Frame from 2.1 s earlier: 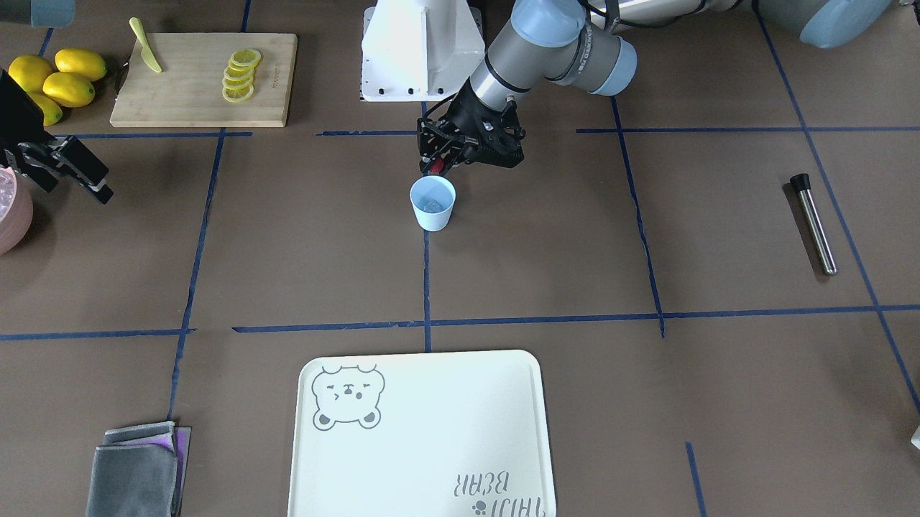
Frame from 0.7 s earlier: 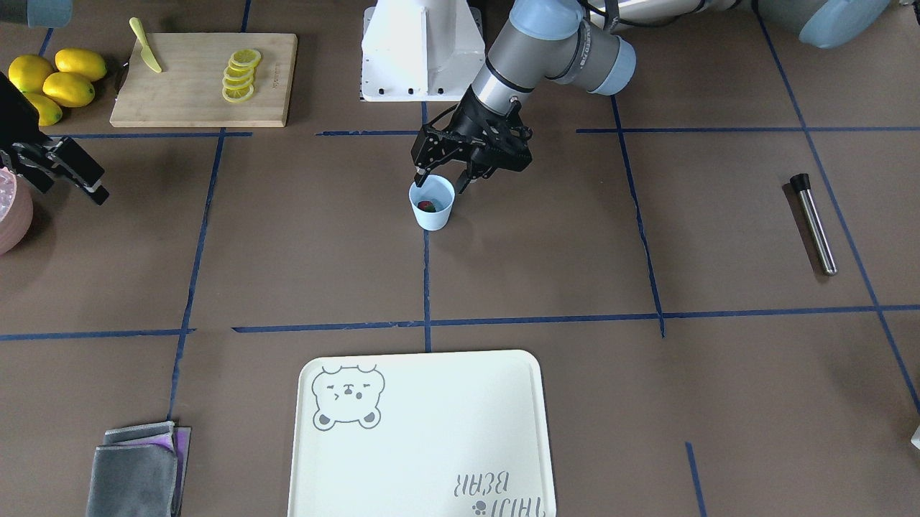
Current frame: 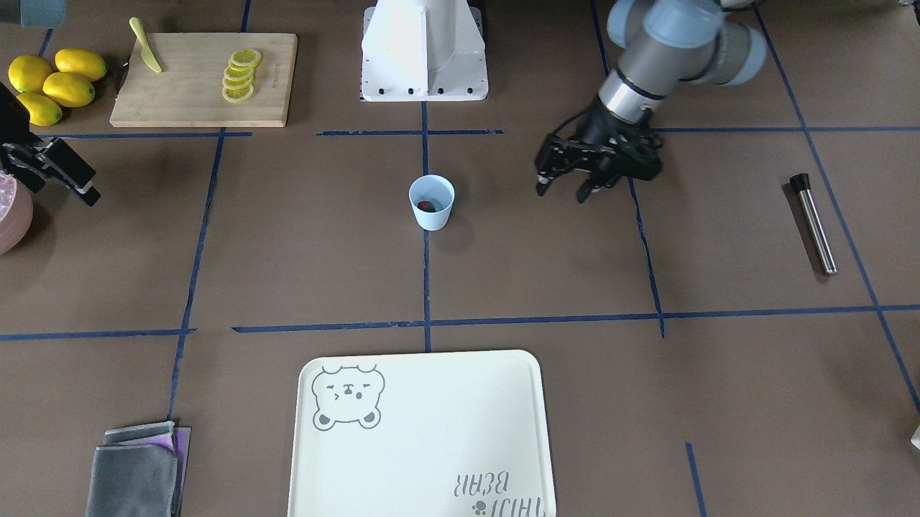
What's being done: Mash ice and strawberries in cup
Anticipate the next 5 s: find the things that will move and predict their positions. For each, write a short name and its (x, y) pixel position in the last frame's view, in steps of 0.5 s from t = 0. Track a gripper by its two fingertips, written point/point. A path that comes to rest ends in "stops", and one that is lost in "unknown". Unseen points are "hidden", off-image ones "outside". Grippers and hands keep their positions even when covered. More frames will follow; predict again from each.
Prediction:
steel muddler with black tip: (814, 224) (814, 224) (814, 224) (814, 224) (814, 224) (814, 224) (811, 224) (771, 215) (680, 196) (508, 164) (471, 164)
robot's left gripper: (579, 200)/(542, 193) (757, 220)/(717, 214) (845, 240)/(804, 240) (846, 239)/(808, 241) (846, 242)/(808, 245) (841, 245)/(804, 248) (831, 247)/(807, 249) (802, 247)/(789, 246) (695, 224)/(680, 218) (507, 181)/(493, 169) (424, 155)/(410, 143)

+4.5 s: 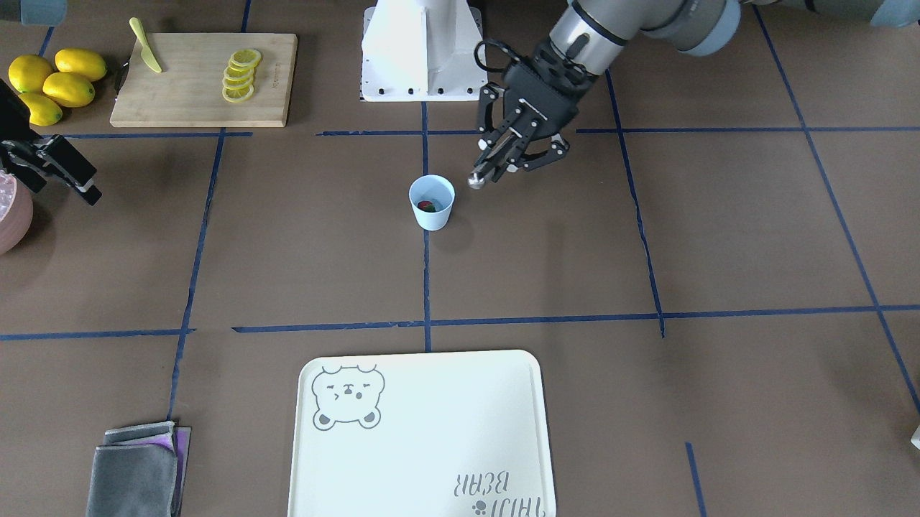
steel muddler with black tip: (492, 161) (469, 165) (446, 168) (423, 172) (423, 178) (426, 183) (424, 178) (420, 174) (463, 193) (536, 227) (640, 241)
robot's left gripper: (495, 179)/(481, 167) (421, 153)/(407, 141) (412, 157)/(397, 146) (417, 171)/(402, 160) (418, 175)/(404, 165) (422, 187)/(408, 177) (416, 181)/(402, 171) (410, 169)/(395, 158) (430, 184)/(413, 175) (533, 237)/(517, 232) (690, 272)/(672, 268)

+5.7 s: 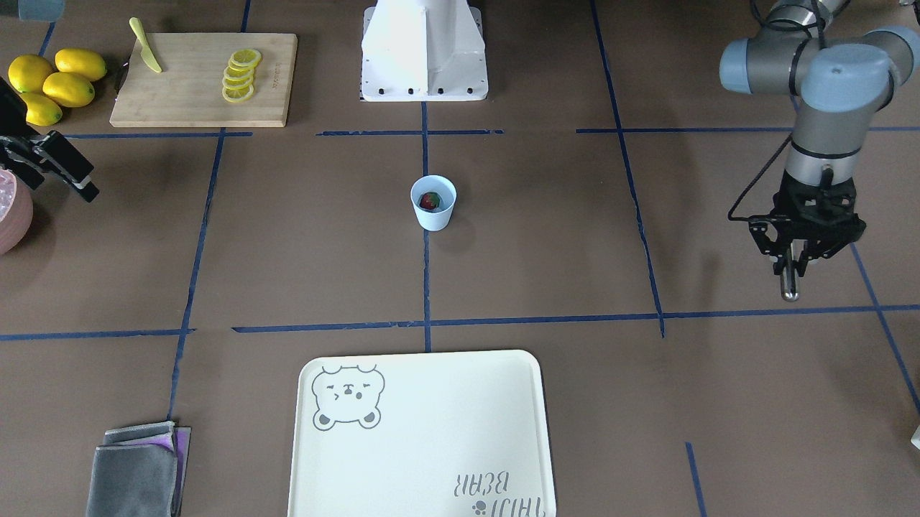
steel muddler with black tip: (786, 258) (823, 231) (830, 232) stops
robot's left gripper: (816, 267)/(798, 266) (840, 255)/(824, 256) (846, 261)/(830, 262) (848, 262)/(833, 264) (851, 261)/(823, 262) (875, 256)/(835, 258) outside/(890, 230) outside outside outside outside
robot's right gripper: (93, 197)/(41, 185) (93, 196)/(42, 185) (94, 194)/(42, 184) (91, 192)/(40, 182) (91, 191)/(39, 181) (91, 191)/(40, 181) (74, 194)/(22, 183) outside outside outside outside

